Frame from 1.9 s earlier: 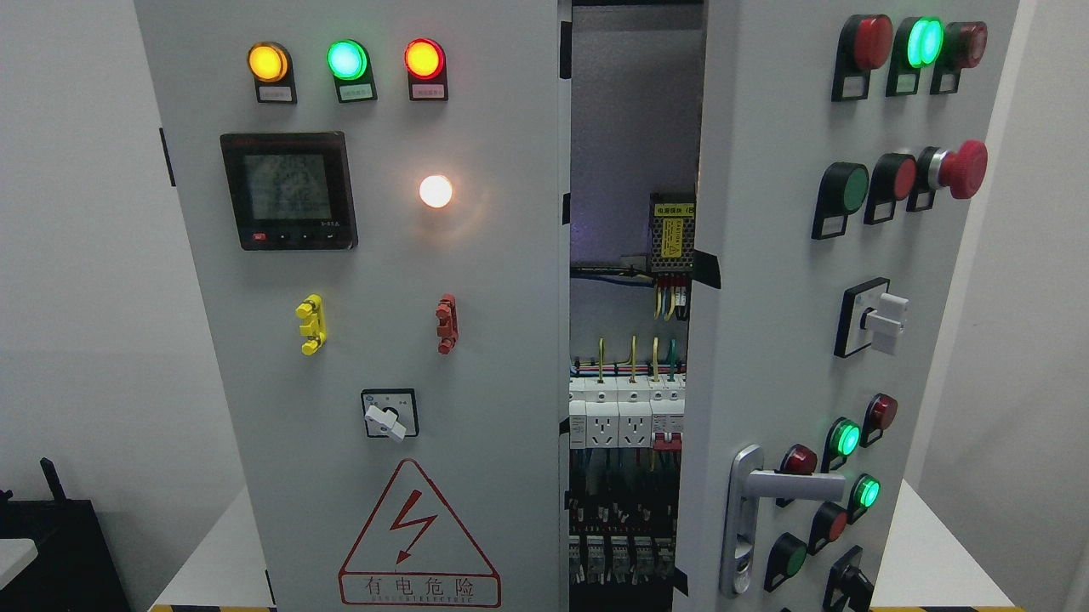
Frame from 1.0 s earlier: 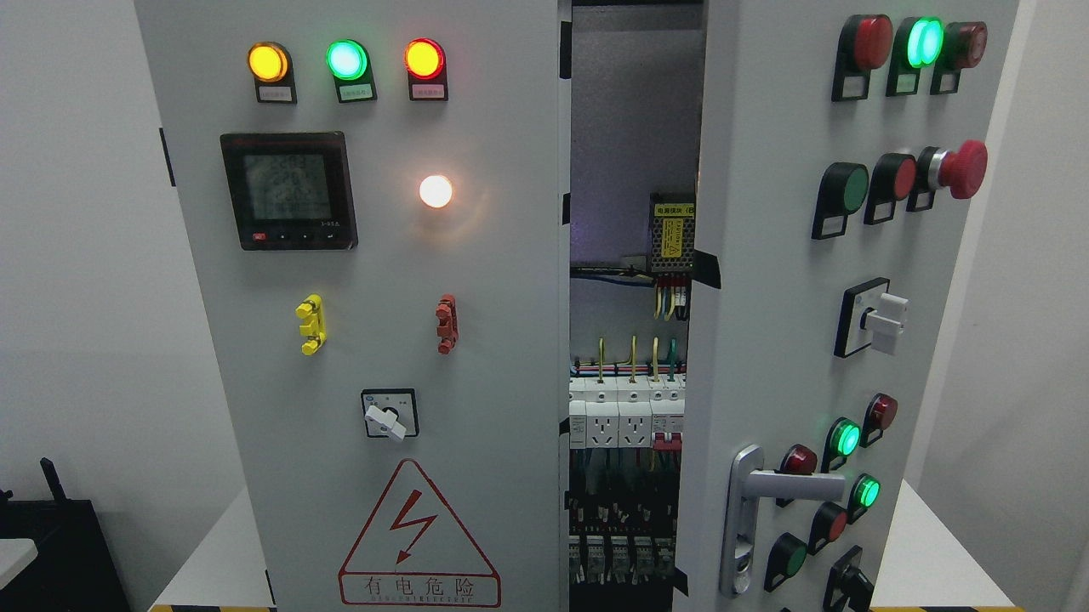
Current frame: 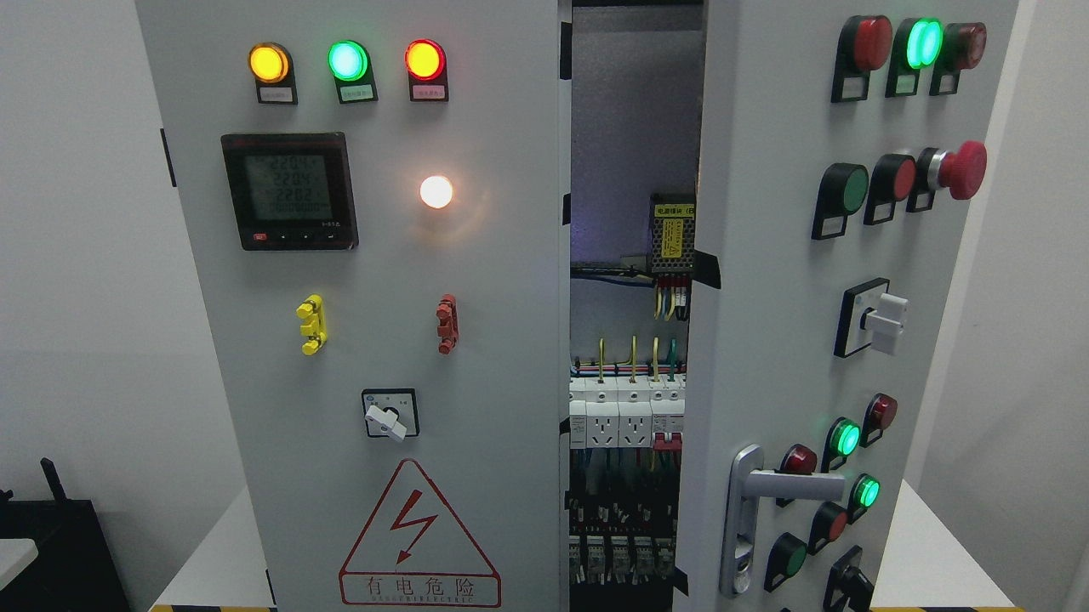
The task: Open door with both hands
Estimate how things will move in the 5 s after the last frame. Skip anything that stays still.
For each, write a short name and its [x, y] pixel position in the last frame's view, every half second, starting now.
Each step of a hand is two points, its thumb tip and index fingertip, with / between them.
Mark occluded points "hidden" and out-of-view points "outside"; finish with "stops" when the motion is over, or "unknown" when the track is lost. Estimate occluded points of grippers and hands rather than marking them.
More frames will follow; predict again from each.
left robot hand: outside outside outside outside outside [0, 603]/[117, 580] [1, 453]/[186, 441] [74, 347]/[275, 356] [195, 272]/[378, 309] [321, 211]/[483, 272] [437, 202]/[589, 269]

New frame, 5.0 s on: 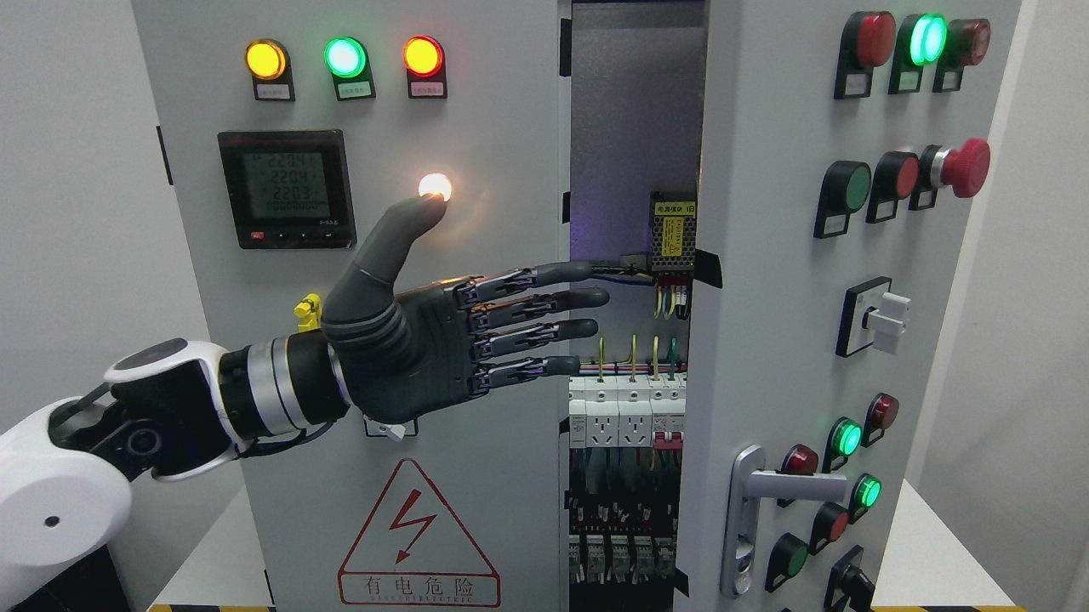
grey cabinet door with handle and buttons: [827, 292] [827, 292] [827, 292] [834, 292] [882, 295] [943, 308] [996, 330] [1008, 338] [1011, 341] stops
left robot hand: [439, 202]/[590, 269] [541, 212]/[689, 289] [595, 210]/[739, 286] [641, 199]/[779, 279] [721, 209]/[856, 291] [819, 225]/[953, 311] [928, 235]/[1053, 326] [991, 238]/[1087, 329] [1031, 258]/[1087, 346] [1079, 260]/[1087, 352] [1087, 251]/[1087, 342]

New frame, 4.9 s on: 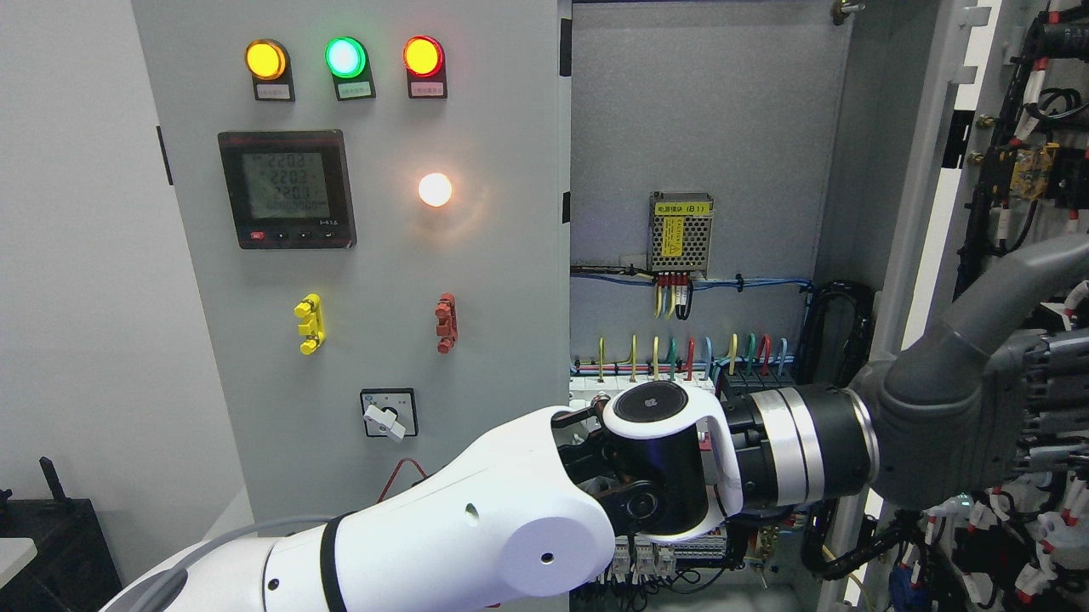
left robot hand: [1087, 247]/[1087, 338] [1087, 271]/[1087, 357] [1087, 288]/[1087, 373] [1087, 304]/[1087, 389] [1039, 244]/[1087, 331] [898, 235]/[993, 319] [683, 308]/[798, 378] [489, 416]/[605, 474] [349, 544]/[465, 573] outside outside

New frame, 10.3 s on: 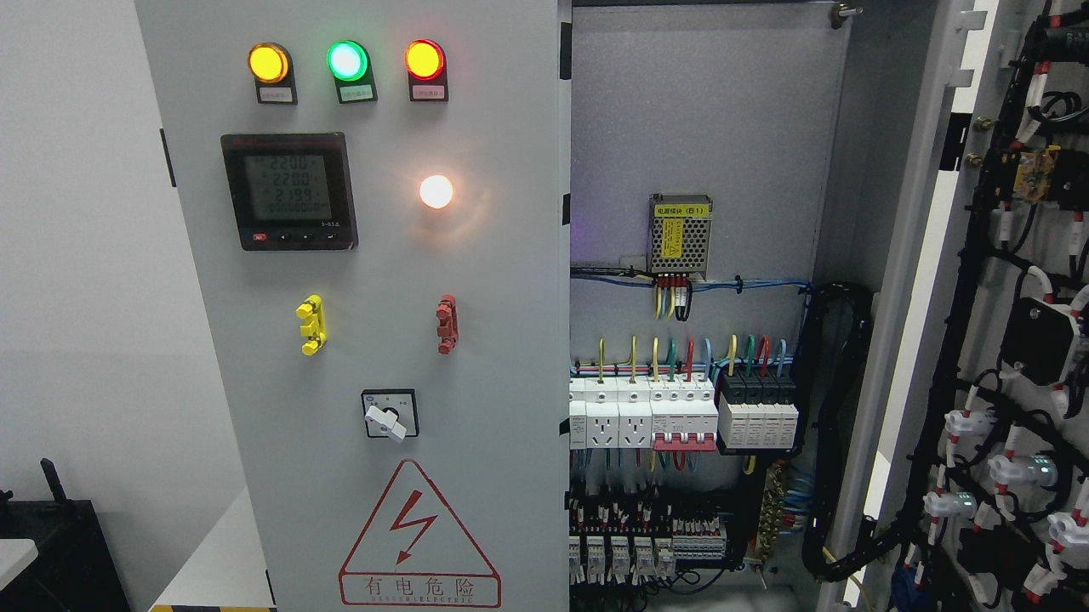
right robot hand: outside outside outside outside outside outside [638, 583]/[597, 533] [627, 550]/[592, 509] [624, 528]/[590, 494] [622, 509]/[590, 480] [620, 497]/[586, 472]

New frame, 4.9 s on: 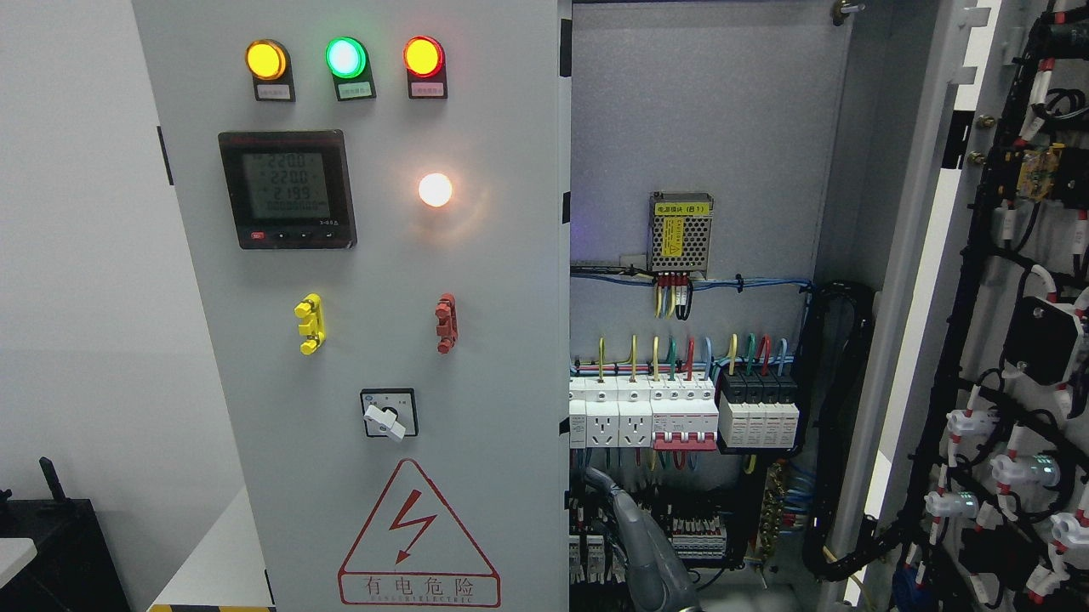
right robot hand: [621, 498]/[587, 473] [618, 492]/[584, 468] [615, 487]/[579, 464] [610, 482]/[570, 459] [605, 476]/[563, 456] [603, 472]/[560, 454] [608, 470]/[560, 454] [611, 467]/[558, 453] [612, 462]/[555, 451] stops

